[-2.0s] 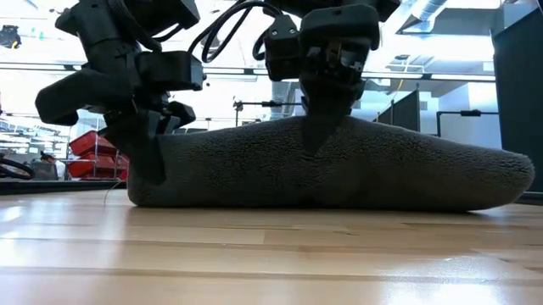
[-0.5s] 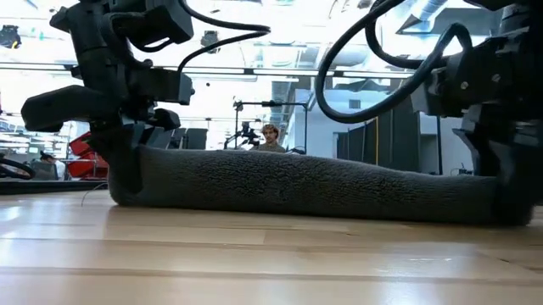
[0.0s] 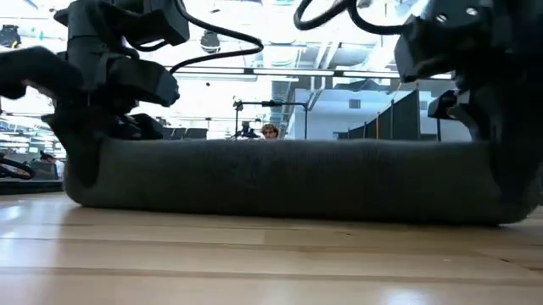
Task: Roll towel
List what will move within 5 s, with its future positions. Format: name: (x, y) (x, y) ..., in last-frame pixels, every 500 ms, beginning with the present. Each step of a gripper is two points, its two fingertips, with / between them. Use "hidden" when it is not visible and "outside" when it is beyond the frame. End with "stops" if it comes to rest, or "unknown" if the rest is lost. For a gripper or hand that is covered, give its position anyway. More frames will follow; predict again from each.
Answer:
grey towel: (299, 179) (309, 173) (293, 182) (293, 182) (291, 182) (292, 183) (289, 179) (289, 179) (290, 179) (290, 184) (287, 185)
left gripper: (88, 187)/(103, 177) (120, 164)/(130, 161) (134, 177)/(142, 173) (140, 181)/(148, 175) (137, 182)/(146, 176) (138, 181)/(147, 176) (151, 159)/(158, 156) (162, 151)/(170, 149) (173, 148)/(182, 147) (153, 176)/(163, 173) (144, 184)/(155, 180)
right gripper: (514, 204)/(492, 189) (504, 162)/(484, 158) (455, 190)/(440, 183) (469, 183)/(436, 171) (426, 173)/(395, 162) (341, 169)/(332, 163) (332, 183)/(327, 178) (334, 187)/(328, 181) (334, 187)/(328, 181) (334, 187)/(328, 181) (369, 173)/(359, 169)

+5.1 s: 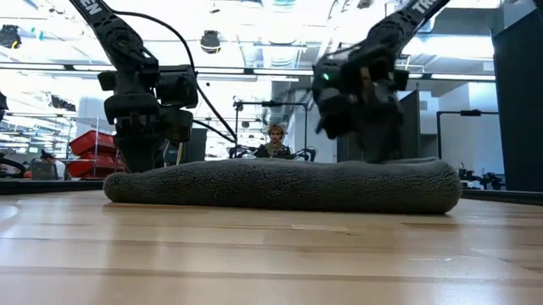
grey towel: (287, 185) (291, 184) (295, 184) (299, 184) (300, 187) (300, 187) (300, 187) (304, 180) (306, 164) (301, 150) (302, 151)
left gripper: (143, 184)/(154, 180) (161, 178)/(170, 174) (179, 172)/(185, 169) (195, 170)/(200, 168) (204, 183)/(207, 179) (204, 185)/(208, 181) (205, 163)/(211, 160) (193, 147)/(203, 143) (170, 158)/(180, 155) (169, 136)/(180, 137) (179, 124)/(189, 129)
right gripper: (378, 169)/(367, 166) (358, 126)/(362, 137) (338, 82)/(358, 108) (318, 63)/(344, 90) (299, 140)/(300, 123) (307, 203)/(294, 175) (310, 205)/(298, 180) (311, 192)/(303, 174) (316, 158)/(311, 151) (318, 128)/(314, 129) (313, 123)/(310, 126)

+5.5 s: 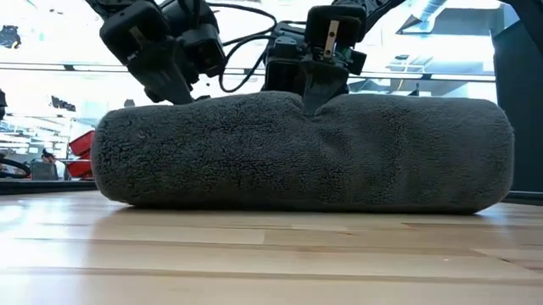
grey towel: (302, 152) (300, 152) (299, 153) (305, 160) (310, 167) (313, 170) (312, 168) (311, 165) (311, 172) (314, 177) (315, 175)
left gripper: (190, 112)/(199, 120) (176, 105)/(174, 111) (171, 130)/(179, 127) (166, 141)/(175, 136) (161, 152)/(171, 144) (153, 158)/(163, 149) (141, 156)/(152, 148) (129, 154)/(141, 146) (132, 161)/(143, 154) (144, 172)/(153, 165) (143, 175)/(153, 167)
right gripper: (308, 118)/(305, 123) (307, 117)/(304, 122) (303, 119)/(301, 123) (362, 138)/(336, 133) (421, 157)/(371, 142) (456, 161)/(397, 145) (453, 144)/(408, 136) (451, 126)/(420, 127) (442, 135)/(422, 138) (481, 145)/(432, 140) (498, 129)/(440, 130)

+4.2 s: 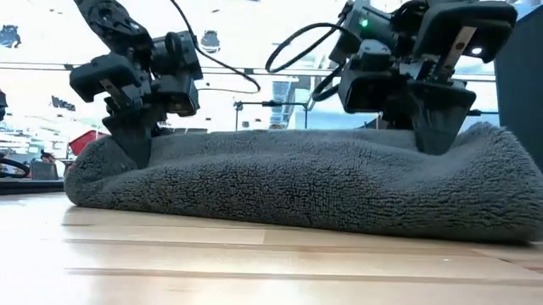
grey towel: (312, 180) (316, 175) (314, 175) (312, 174) (312, 174) (291, 152) (264, 153) (259, 158) (272, 175) (272, 178) (248, 172)
left gripper: (143, 169)/(151, 162) (144, 175)/(154, 167) (143, 175)/(152, 167) (138, 175)/(148, 167) (138, 175)/(148, 168) (164, 148)/(170, 142) (128, 155)/(138, 148) (110, 142)/(121, 141) (132, 166)/(141, 162) (136, 168)/(144, 164) (118, 156)/(128, 153)
right gripper: (434, 155)/(417, 154) (512, 138)/(443, 131) (490, 123)/(438, 129) (409, 118)/(389, 127) (460, 144)/(433, 140) (419, 138)/(408, 131) (393, 146)/(387, 139) (424, 145)/(409, 142) (434, 172)/(418, 165) (435, 178)/(419, 170) (441, 181)/(410, 160)

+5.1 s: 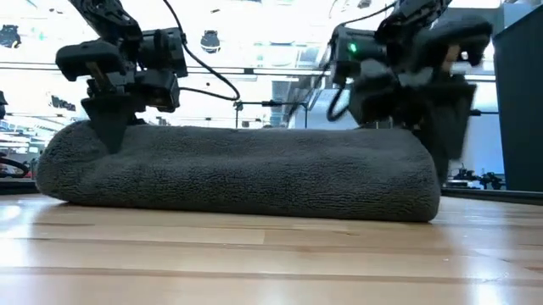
grey towel: (242, 171) (239, 171) (237, 171) (234, 170) (236, 173) (239, 172) (256, 141) (212, 162) (221, 165) (224, 176) (226, 179)
left gripper: (114, 153)/(125, 151) (112, 154)/(124, 151) (111, 154)/(122, 151) (109, 155)/(121, 152) (103, 156)/(116, 152) (109, 162)/(121, 156) (156, 121)/(161, 117) (70, 147)/(87, 142) (100, 152)/(111, 149) (99, 168)/(111, 163) (99, 172)/(112, 168)
right gripper: (443, 181)/(408, 158) (411, 164)/(387, 140) (379, 146)/(365, 121) (347, 128)/(344, 103) (359, 151)/(336, 147) (356, 158)/(344, 150) (365, 113)/(358, 110) (362, 149)/(353, 142) (359, 146)/(350, 143) (369, 161)/(358, 157) (378, 167)/(366, 162)

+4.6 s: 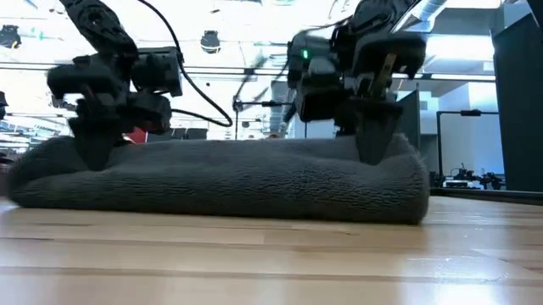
grey towel: (224, 178) (226, 179) (229, 181) (225, 181) (221, 181) (204, 181) (189, 180) (186, 180) (189, 182) (194, 182) (200, 181)
left gripper: (97, 171)/(109, 166) (99, 173)/(112, 168) (101, 174)/(115, 170) (100, 175)/(114, 170) (98, 175)/(113, 170) (77, 169)/(94, 166) (55, 164)/(76, 163) (49, 164)/(70, 162) (41, 163)/(62, 161) (45, 162)/(66, 160) (59, 160)/(77, 159)
right gripper: (372, 165)/(361, 160) (379, 168)/(368, 163) (387, 170)/(374, 166) (365, 172)/(355, 167) (335, 173)/(329, 168) (337, 180)/(329, 174) (338, 157)/(330, 163) (310, 128)/(305, 146) (289, 168)/(287, 168) (283, 184)/(282, 177) (287, 184)/(286, 178)

